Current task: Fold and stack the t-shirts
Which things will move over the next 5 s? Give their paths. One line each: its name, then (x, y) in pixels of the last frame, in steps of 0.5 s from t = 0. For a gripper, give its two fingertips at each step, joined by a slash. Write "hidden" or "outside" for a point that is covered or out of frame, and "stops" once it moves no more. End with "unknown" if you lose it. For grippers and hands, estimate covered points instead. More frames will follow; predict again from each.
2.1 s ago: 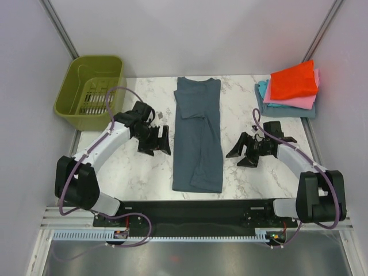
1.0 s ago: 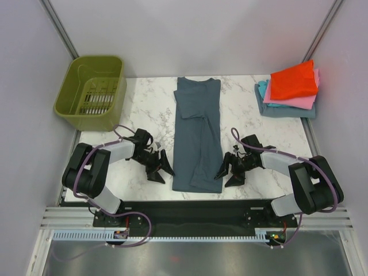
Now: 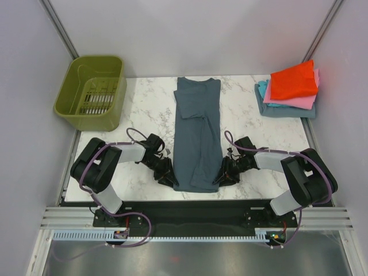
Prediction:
slate blue t-shirt: (198, 136) (198, 128) (198, 116) (198, 111) (198, 109) (198, 108) (198, 108) (198, 108) (198, 109) (199, 112) (201, 118)
robot's left gripper: (175, 187)/(178, 185) (178, 181)/(178, 181) (178, 140)/(178, 140) (182, 114)/(182, 114) (181, 109)/(181, 109) (169, 111)/(183, 107) (169, 141)/(181, 134) (174, 140)/(182, 134) (179, 138)/(179, 138) (178, 130)/(178, 130) (179, 135)/(179, 135)
robot's right gripper: (213, 184)/(216, 186) (214, 182)/(214, 182) (216, 143)/(216, 143) (216, 116)/(216, 116) (214, 106)/(214, 106) (217, 103)/(224, 109) (220, 132)/(226, 140) (214, 131)/(219, 138) (216, 135)/(216, 135) (219, 133)/(219, 133) (221, 136)/(221, 136)

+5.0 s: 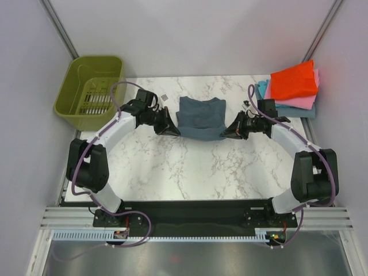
slate blue t-shirt: (201, 119) (202, 117) (200, 109) (198, 103) (198, 102) (198, 103) (198, 108) (198, 121) stops
robot's left gripper: (179, 134)/(179, 134) (183, 114)/(183, 114) (183, 99)/(183, 99) (168, 85)/(183, 85) (178, 90)/(192, 92) (187, 108)/(199, 108) (187, 113)/(198, 112) (181, 125)/(194, 123) (181, 119)/(193, 117) (181, 125)/(194, 123) (183, 124)/(195, 123)
robot's right gripper: (221, 135)/(221, 135) (221, 117)/(221, 117) (218, 101)/(218, 101) (214, 84)/(221, 89) (210, 91)/(216, 96) (201, 99)/(206, 105) (202, 105)/(207, 111) (205, 116)/(211, 124) (225, 110)/(230, 118) (220, 114)/(225, 122) (208, 120)/(212, 126)

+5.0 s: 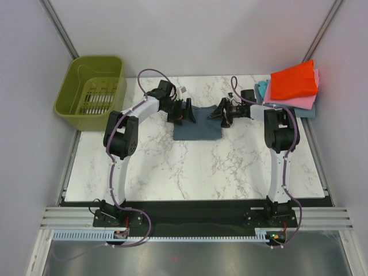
slate blue t-shirt: (198, 122) (206, 118) (232, 108) (256, 82) (289, 74) (289, 83) stops
robot's left gripper: (183, 124)/(195, 123) (180, 118)/(194, 118) (169, 106)/(185, 108) (168, 121)/(183, 124) (169, 121)/(185, 125) (177, 127)/(192, 135) (176, 129)/(191, 138) (177, 129)/(191, 138) (176, 130)/(190, 139) (176, 130)/(190, 140) (178, 116)/(193, 127)
robot's right gripper: (208, 119)/(212, 126) (218, 113)/(218, 113) (240, 99)/(240, 99) (264, 75)/(264, 75) (302, 69)/(302, 69) (303, 79)/(303, 79) (304, 71)/(310, 71) (308, 55)/(329, 56) (275, 72)/(287, 77) (287, 72)/(302, 75) (289, 74)/(307, 75)

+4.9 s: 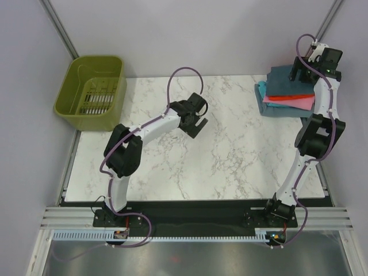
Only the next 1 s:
robot's left gripper: (177, 123)/(192, 134) (159, 50)/(182, 58) (135, 66)/(158, 72)
robot's right gripper: (289, 76)/(306, 78) (275, 43)/(299, 36) (258, 86)/(279, 86)

